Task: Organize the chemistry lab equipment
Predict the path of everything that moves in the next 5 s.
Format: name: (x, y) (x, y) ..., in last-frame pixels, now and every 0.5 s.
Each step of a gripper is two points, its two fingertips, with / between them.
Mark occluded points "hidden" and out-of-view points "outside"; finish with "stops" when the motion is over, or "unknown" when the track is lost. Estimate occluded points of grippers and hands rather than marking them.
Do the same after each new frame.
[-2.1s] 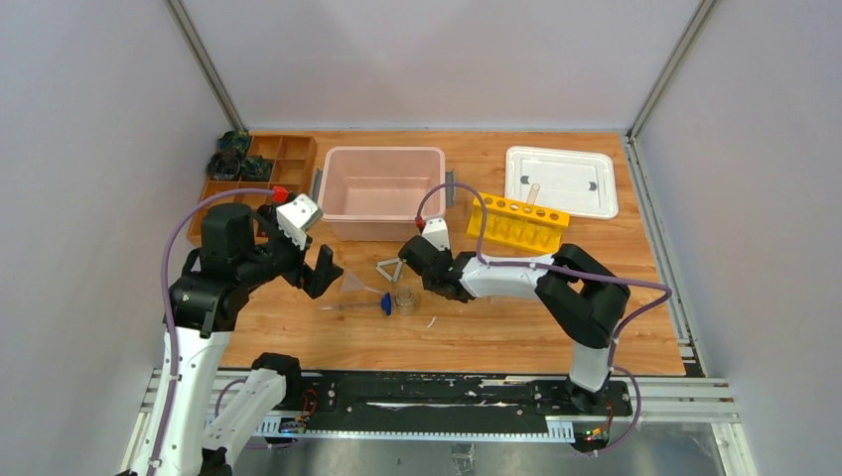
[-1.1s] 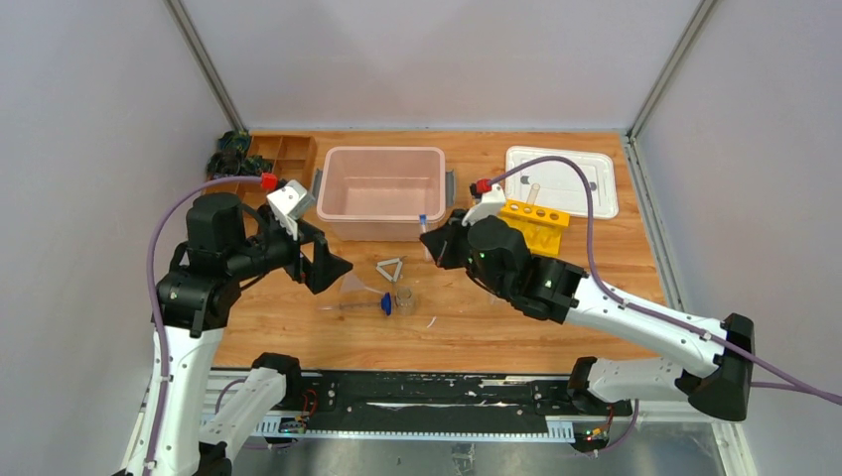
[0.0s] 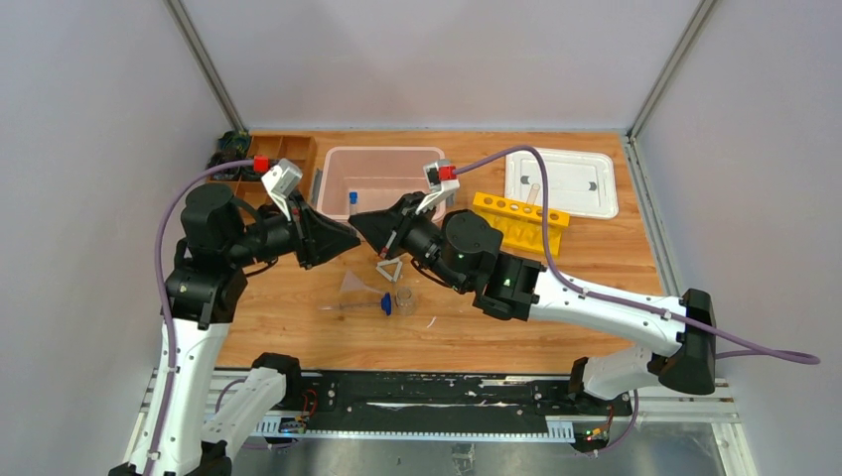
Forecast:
blue-capped test tube: (355, 218) (355, 238) (347, 248) (345, 255) hidden (517, 279) hidden hidden hidden (522, 277) hidden
robot's left gripper: (358, 233)/(360, 236) (354, 249)/(356, 253) (348, 257)/(350, 262) (341, 250)/(353, 271) (321, 236)/(349, 266) (316, 235)/(346, 264) (315, 236)/(345, 266) (316, 236)/(346, 266) (317, 237)/(346, 266) (316, 236)/(346, 265) (304, 242)/(334, 270)
robot's right gripper: (351, 218)/(352, 218) (354, 220)/(373, 214) (343, 232)/(360, 224) (346, 241)/(348, 240) (469, 235)/(471, 234) (544, 277)/(547, 277) (542, 277)/(545, 277) (539, 274)/(542, 275) (540, 279)/(542, 279) (531, 250)/(548, 254) (409, 263)/(426, 255)

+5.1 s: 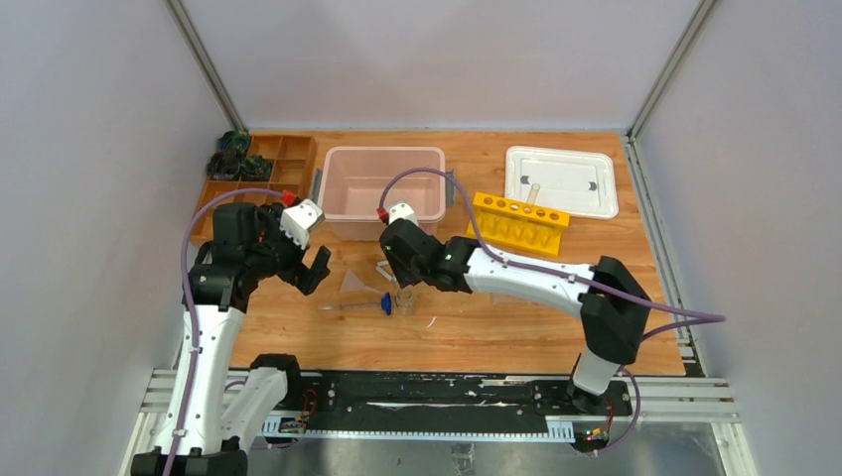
robot's left gripper: (299, 243)/(329, 270) (288, 248)/(320, 268) (264, 245)/(298, 256) (259, 247)/(293, 257) (261, 246)/(294, 256) (263, 244)/(296, 254) (260, 236)/(293, 247) (261, 236)/(295, 246) (282, 239)/(312, 251) (285, 242)/(314, 253) (290, 242)/(318, 254)
robot's right gripper: (400, 271)/(413, 263) (364, 273)/(386, 258) (337, 276)/(357, 260) (345, 276)/(359, 266) (350, 284)/(356, 278) (356, 279)/(356, 279) (349, 264)/(349, 264) (355, 193)/(355, 193) (358, 176)/(362, 175) (366, 176)/(385, 167) (384, 263)/(394, 254)

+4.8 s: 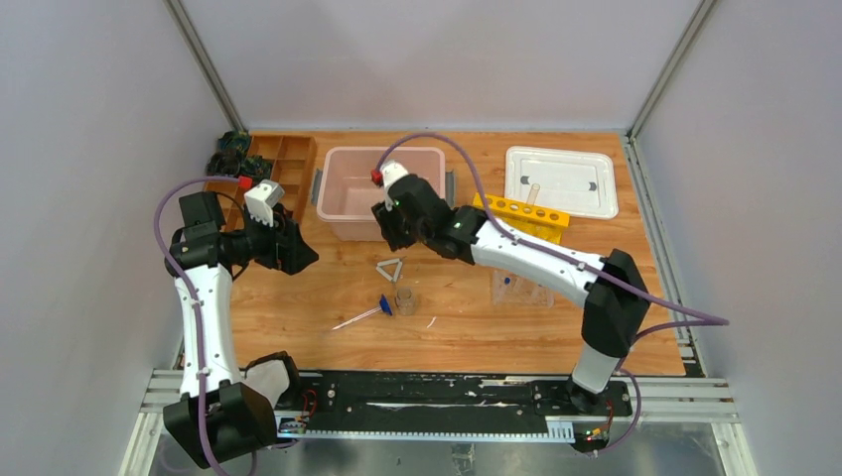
clay triangle: (391, 270) hidden hidden hidden hidden hidden hidden hidden hidden (405, 204) (405, 204)
robot's right gripper: (384, 234)/(396, 225) (377, 273)/(385, 265) (382, 278)/(388, 271) (384, 274)/(385, 272) (369, 250)/(370, 248) (385, 197)/(387, 196) (404, 197)/(406, 195) (392, 184)/(410, 173) (378, 245)/(408, 221) (391, 312)/(415, 289) (395, 305)/(410, 290)

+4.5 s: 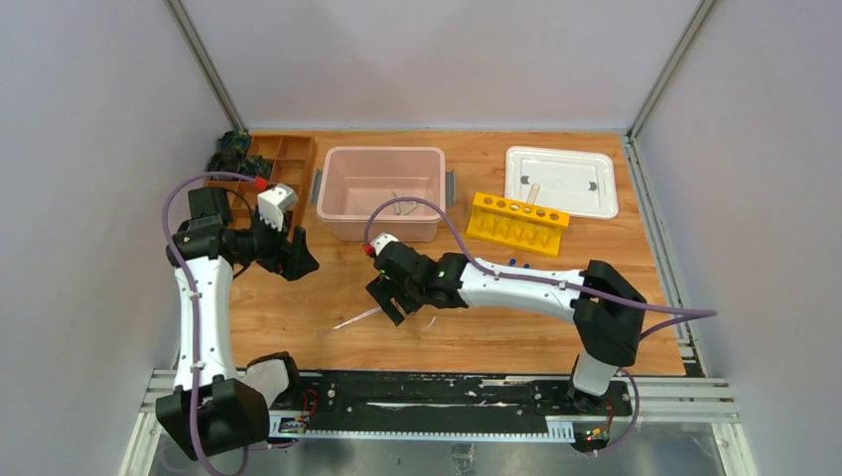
clay triangle: (405, 204) (405, 204) (405, 204) (405, 204) hidden hidden (414, 222) stops
graduated cylinder with blue base: (364, 314) (364, 314) (364, 314) (364, 314) (364, 314) (364, 314) (364, 314) (364, 310) (364, 282) (376, 226) (389, 219)
robot's left gripper: (294, 248)/(319, 263) (292, 250)/(318, 267) (295, 254)/(320, 272) (298, 259)/(323, 281) (304, 268)/(326, 296) (333, 292)/(341, 326) (347, 295)/(353, 328) (356, 305)/(358, 324) (357, 301)/(357, 308) (361, 217)/(362, 226) (385, 201)/(384, 208)
robot's right gripper: (391, 312)/(414, 289) (395, 304)/(410, 290) (397, 287)/(407, 277) (398, 174)/(412, 168) (406, 207)/(417, 200) (417, 230)/(427, 223) (412, 212)/(434, 200) (432, 193)/(458, 184) (454, 204)/(480, 198) (478, 205)/(506, 202) (526, 196)/(555, 199)

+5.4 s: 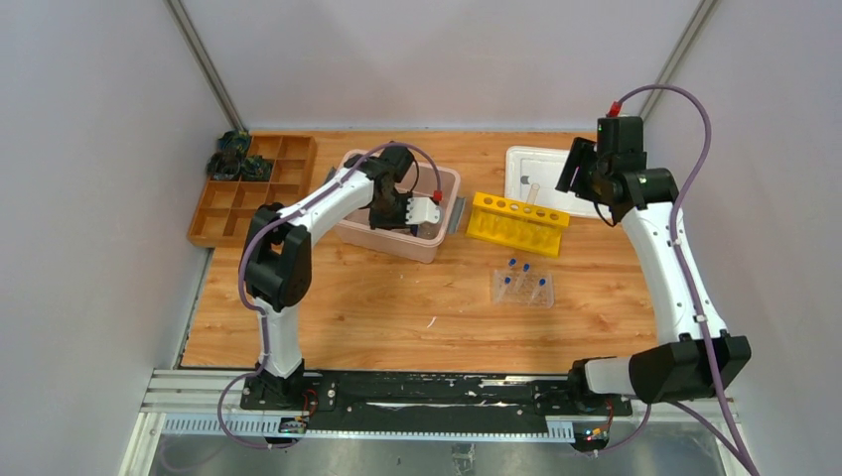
pink plastic bin: (392, 205) (387, 214) (385, 217) stops
white bin lid: (560, 181) (560, 181) (560, 181) (560, 181) (560, 181) (558, 180) (550, 178) (539, 176) (537, 169) (540, 142) (559, 91)
graduated cylinder with blue base: (393, 229) hidden hidden hidden (383, 246) (383, 246) (383, 246) hidden hidden hidden hidden
robot's left gripper: (387, 224)/(387, 230) (391, 227)/(395, 252) (400, 167)/(414, 201) (361, 206)/(363, 245) (358, 224)/(355, 259) (366, 231)/(363, 259) (379, 240)/(378, 256) (388, 250)/(389, 261) (395, 255)/(397, 263) (392, 218)/(401, 254) (365, 147)/(389, 190)
robot's right gripper: (563, 183)/(592, 192) (590, 182)/(618, 197) (578, 199)/(601, 214) (572, 211)/(587, 226) (571, 210)/(582, 224) (569, 210)/(576, 219) (569, 210)/(569, 211) (567, 206)/(567, 207) (562, 202)/(562, 202) (569, 171)/(569, 172) (588, 134)/(588, 134)

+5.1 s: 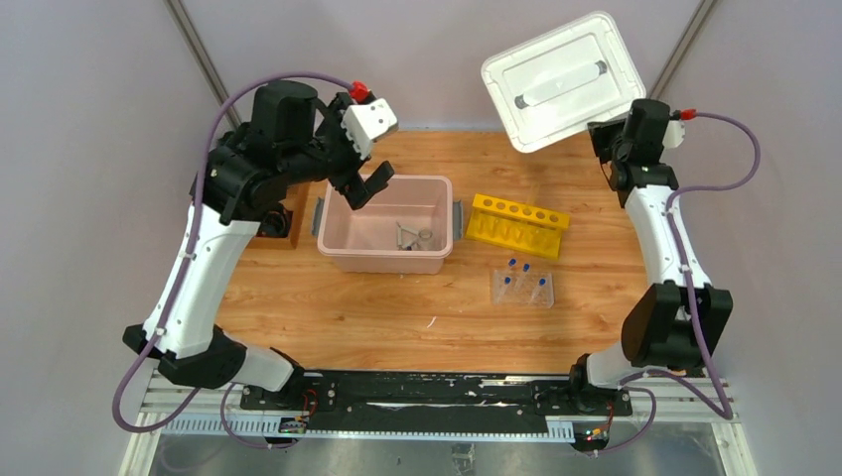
white bin lid: (563, 82) (481, 113) (453, 139) (439, 163) (427, 166) (393, 155) (353, 149) (339, 146) (347, 147) (376, 158) (392, 185)
robot's left gripper: (362, 139)/(389, 183) (369, 140)/(397, 182) (358, 138)/(381, 163) (380, 174)/(391, 185) (381, 174)/(383, 175) (342, 139)/(347, 145) (313, 163)/(316, 169) (316, 164)/(317, 168) (318, 164)/(319, 167) (327, 192)/(330, 230) (323, 202)/(339, 249)
robot's right gripper: (590, 125)/(590, 126) (532, 127)/(532, 127) (496, 171)/(496, 171) (495, 171)/(495, 172) (482, 174)/(486, 174) (472, 171)/(496, 178) (440, 156)/(449, 175) (412, 154)/(419, 175) (403, 152)/(403, 154) (431, 154)/(431, 157) (434, 182)/(435, 184)

